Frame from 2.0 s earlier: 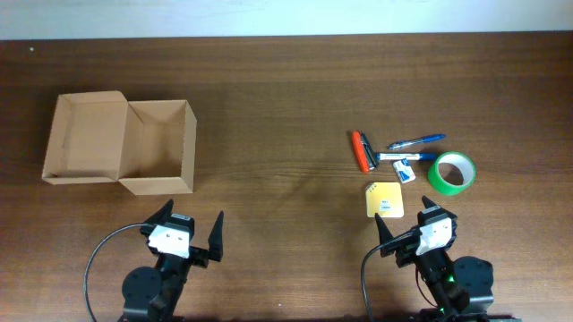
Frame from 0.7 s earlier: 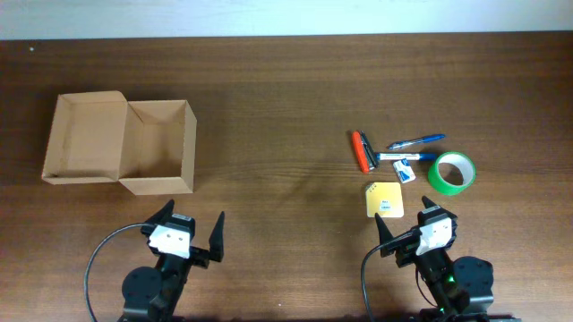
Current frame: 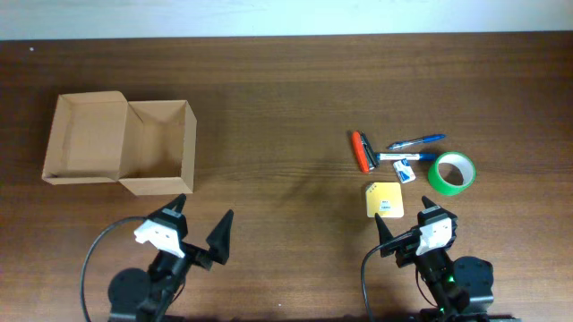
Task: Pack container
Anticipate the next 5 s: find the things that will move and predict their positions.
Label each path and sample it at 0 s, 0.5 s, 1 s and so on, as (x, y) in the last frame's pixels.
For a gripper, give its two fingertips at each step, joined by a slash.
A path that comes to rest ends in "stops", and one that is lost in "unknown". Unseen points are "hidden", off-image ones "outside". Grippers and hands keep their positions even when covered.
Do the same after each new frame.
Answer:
open cardboard box: (121, 143) (121, 143) (121, 143) (124, 141) (137, 132) (151, 122) (207, 116) (286, 129) (300, 154) (299, 158) (298, 159)
robot's left gripper: (185, 196)/(229, 211) (169, 156)/(217, 156) (172, 139)/(217, 133) (183, 143)/(224, 138) (194, 144)/(201, 144) (201, 147)/(201, 147) (262, 144)/(262, 144) (296, 204)/(296, 204) (300, 215)/(300, 215) (299, 196)/(300, 231) (298, 191)/(303, 234)

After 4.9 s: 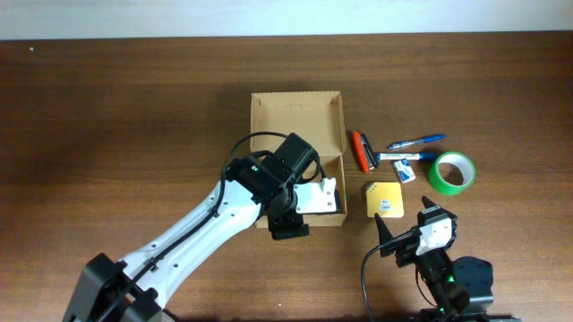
robot's left gripper: (297, 195)/(302, 231) (290, 180)/(300, 234) (254, 205)/(272, 262) (233, 208)/(274, 247) stops
robot's right gripper: (378, 216)/(421, 199) (378, 216)/(421, 199) (378, 216)/(421, 199) (377, 216)/(420, 200) (385, 201)/(414, 197) (364, 222)/(382, 213) (364, 223)/(386, 218) (376, 181)/(410, 186) (399, 130)/(442, 140) (445, 140)/(488, 155) (445, 158)/(486, 172)

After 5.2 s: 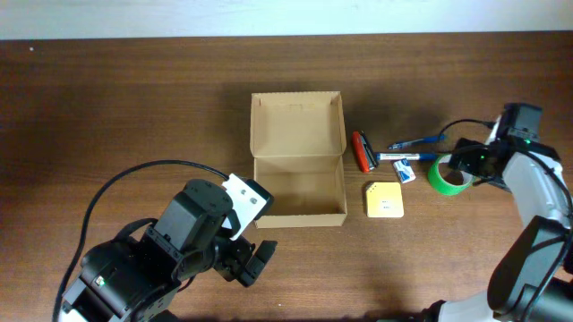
green tape roll: (451, 174) (451, 174) (450, 173) (449, 172) (419, 159) (381, 143) (349, 141) (322, 158) (293, 174) (286, 182) (279, 188)
robot's left gripper: (232, 208)/(274, 245) (232, 208)/(274, 245) (232, 209)/(274, 245) (232, 209)/(274, 245) (232, 209)/(274, 245) (230, 212)/(271, 249) (223, 218)/(262, 260) (194, 199)/(233, 240) (181, 176)/(216, 216) stops
robot's right gripper: (457, 160)/(497, 176) (451, 164)/(487, 176) (456, 168)/(475, 174) (462, 178)/(463, 179) (468, 137)/(468, 137) (406, 119)/(407, 119) (362, 139)/(362, 139) (329, 154)/(329, 154) (304, 166)/(304, 166) (300, 171)/(300, 171) (292, 179)/(292, 179)

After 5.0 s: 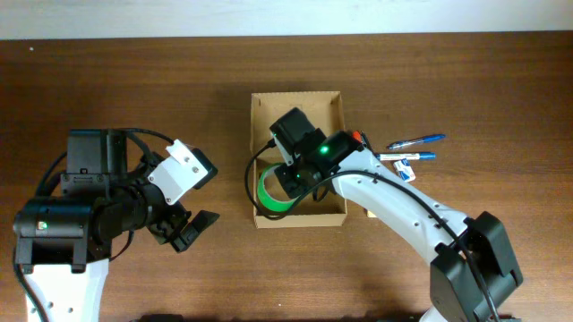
robot's right gripper: (293, 178)/(293, 178) (294, 181)/(294, 181) (289, 186)/(300, 180) (291, 184)/(306, 175) (350, 148)/(378, 141) (378, 172)/(418, 172) (370, 194)/(411, 196) (365, 202)/(404, 204) (362, 203)/(401, 203) (367, 203)/(402, 204) (372, 206)/(400, 206)

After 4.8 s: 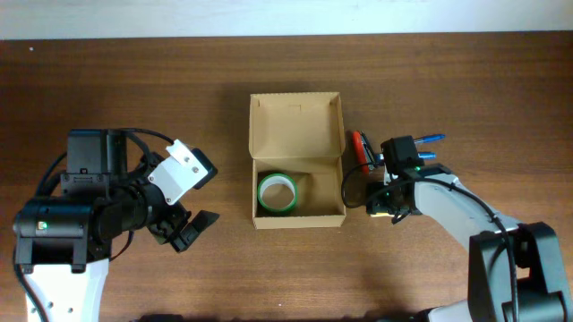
yellow notepad: (386, 199) (390, 187) hidden hidden (318, 183) (319, 184) (319, 188) (319, 194) stops
robot's right gripper: (371, 205)/(399, 205) (374, 191)/(404, 192) (357, 160)/(388, 159) (304, 184)/(334, 176) (299, 188)/(328, 180) (301, 188)/(331, 183) (305, 190)/(336, 186) (303, 191)/(340, 186) (292, 156)/(332, 148) (339, 132)/(380, 126) (340, 147)/(380, 142)

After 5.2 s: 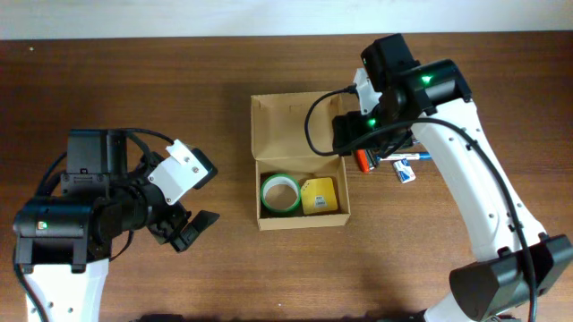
orange and black stapler: (364, 151) (364, 151) (364, 151) (364, 151) (364, 151) (364, 151) (364, 151) (364, 151) (364, 151) (359, 154) (334, 164)
robot's right gripper: (335, 149)/(374, 145) (336, 148)/(375, 143) (358, 118)/(402, 110) (377, 119)/(417, 110) (365, 126)/(398, 115) (361, 146)/(392, 136) (349, 153)/(376, 139) (349, 151)/(376, 137) (351, 152)/(371, 143) (360, 146)/(361, 145) (364, 147)/(364, 147)

